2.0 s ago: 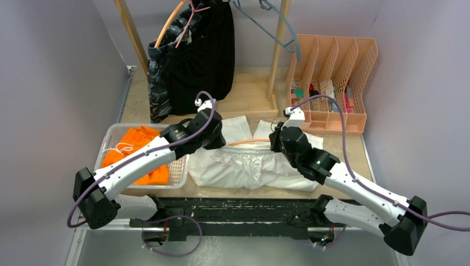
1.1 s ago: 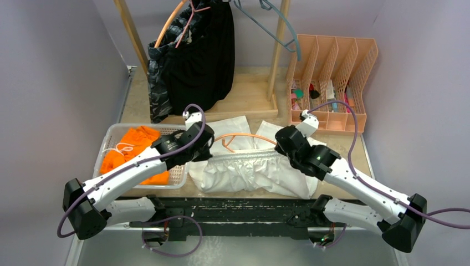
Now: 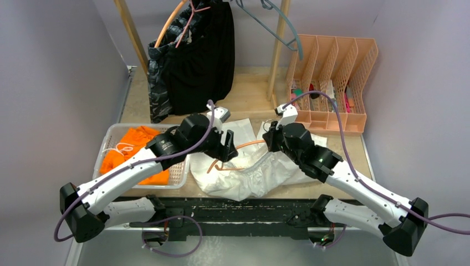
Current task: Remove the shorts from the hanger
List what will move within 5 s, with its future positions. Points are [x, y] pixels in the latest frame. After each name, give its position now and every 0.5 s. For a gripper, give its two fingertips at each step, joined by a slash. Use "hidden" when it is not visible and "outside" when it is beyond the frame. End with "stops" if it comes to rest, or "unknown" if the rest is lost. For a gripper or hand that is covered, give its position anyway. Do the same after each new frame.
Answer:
orange hanger: [244, 154] [244, 154] [243, 154] [243, 155] [240, 152] [230, 140] [221, 128] [213, 110] [209, 102] [213, 106] [217, 110]
robot's left gripper: [223, 146]/[237, 153] [227, 162]/[235, 168] [226, 167]/[228, 169] [226, 165]/[228, 166] [227, 164]/[228, 165] [216, 162]/[218, 163] [196, 151]/[198, 152] [192, 137]/[195, 137] [186, 129]/[189, 129] [195, 130]/[197, 131] [197, 127]/[200, 127]
robot's right gripper: [264, 134]/[264, 134] [265, 132]/[265, 132] [260, 132]/[260, 132] [262, 133]/[282, 137] [265, 142]/[272, 144] [286, 138]/[286, 138] [284, 137]/[284, 137] [258, 144]/[258, 144] [268, 143]/[288, 147] [269, 154]/[283, 157] [250, 137]/[251, 137]

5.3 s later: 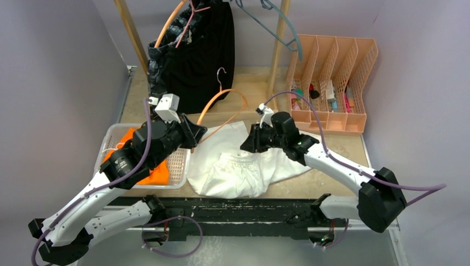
orange hanger: [220, 113] [229, 114] [235, 113] [239, 112] [241, 113] [240, 116] [235, 115] [225, 98] [220, 68] [222, 43] [226, 26]
robot's left gripper: [203, 127]/[206, 127] [216, 128]/[219, 128] [221, 128]/[223, 128] [218, 132]/[225, 134] [211, 150]/[221, 151] [217, 143]/[221, 144] [214, 144]/[216, 144] [203, 128]/[206, 129] [204, 103]/[207, 103] [206, 77]/[209, 78] [210, 62]/[214, 62]
robot's right gripper: [241, 146]/[245, 145] [237, 114]/[244, 112] [223, 104]/[228, 109] [225, 110]/[225, 110] [227, 110]/[227, 110] [227, 112]/[227, 112] [223, 113]/[224, 117] [236, 113]/[241, 119] [264, 131]/[274, 139] [266, 134]/[278, 143] [265, 135]/[277, 144]

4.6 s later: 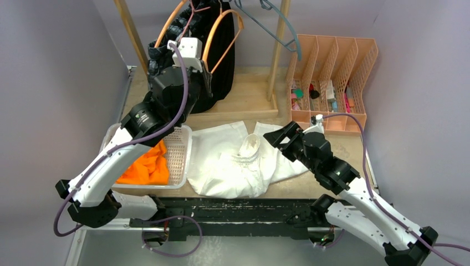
white shorts: [245, 160] [245, 160] [245, 160] [245, 160] [245, 160] [245, 160] [245, 160] [245, 160] [245, 159] [250, 146] [241, 146]
orange hanger: [222, 37] [227, 22] [234, 16] [234, 22] [233, 28] stops
robot's left gripper: [207, 73]/[210, 73] [213, 59]/[217, 59] [223, 54]/[226, 54] [227, 65]/[236, 66] [207, 92]/[225, 94] [194, 135]/[212, 135] [228, 157]/[246, 157] [241, 161]/[260, 162] [243, 165]/[251, 166] [241, 140]/[243, 140] [235, 138]/[237, 138]
robot's right gripper: [265, 135]/[277, 144] [266, 135]/[277, 144] [267, 134]/[279, 144] [267, 136]/[279, 145] [269, 135]/[282, 145] [267, 141]/[284, 150] [269, 148]/[288, 157] [285, 143]/[301, 157] [297, 142]/[309, 158] [299, 139]/[313, 155] [300, 138]/[314, 154]

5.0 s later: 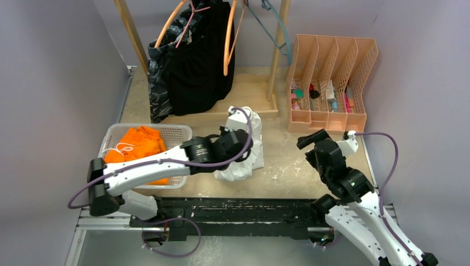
white shorts: [240, 146] [246, 160] [245, 157] [235, 151] [226, 145] [203, 136] [171, 129] [164, 140] [158, 147] [152, 152] [157, 153]
robot's left gripper: [237, 140]/[239, 141] [241, 146]/[257, 151] [238, 148]/[255, 152] [256, 153]/[258, 153] [228, 151]/[231, 152] [199, 136]/[202, 135] [164, 125]/[167, 124] [155, 132]/[158, 131] [155, 149]/[157, 147] [145, 153]/[147, 151] [149, 158]/[158, 148]

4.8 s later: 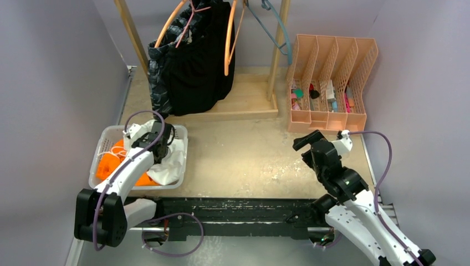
robot's left gripper: [154, 157]/[157, 153] [143, 149]/[152, 138] [172, 164]/[176, 160] [148, 136]/[158, 124] [164, 102]/[177, 95] [161, 79]/[178, 74] [168, 68]/[184, 65] [182, 62]/[193, 61] [191, 61]/[194, 61] [190, 57]/[193, 57] [194, 52]/[196, 52]
robot's right gripper: [296, 140]/[310, 155] [296, 139]/[310, 154] [294, 140]/[308, 155] [293, 139]/[308, 154] [289, 138]/[305, 151] [284, 136]/[302, 147] [283, 137]/[300, 148] [282, 138]/[300, 148] [281, 140]/[299, 150] [278, 142]/[297, 152] [278, 143]/[296, 152]

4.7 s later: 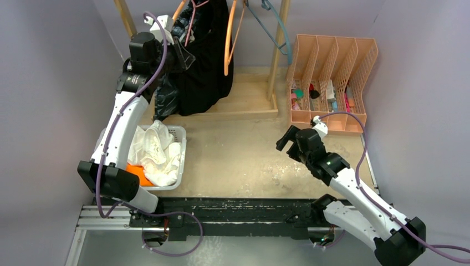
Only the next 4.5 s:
black shorts: [204, 62] [206, 63] [207, 70] [207, 96] [214, 121] [224, 131] [235, 138] [245, 145] [248, 146] [250, 146]
pink wire hanger: [195, 16] [191, 16] [187, 27] [188, 65] [205, 101] [231, 129] [246, 136] [262, 143] [268, 144] [274, 144]
robot's left gripper: [191, 56]/[194, 56] [193, 52]/[195, 52] [186, 71]/[189, 71] [186, 112]/[188, 112] [195, 143]/[197, 143] [219, 168]/[220, 168] [243, 180]/[244, 181] [240, 178]/[242, 179] [242, 178]/[244, 179] [245, 176]/[249, 178]
robot's right gripper: [278, 142]/[297, 152] [277, 143]/[295, 152] [276, 142]/[294, 150] [275, 137]/[292, 146] [272, 139]/[289, 147] [265, 136]/[281, 138] [258, 140]/[269, 138] [263, 140]/[267, 139] [263, 136]/[269, 135] [270, 134]/[270, 133]

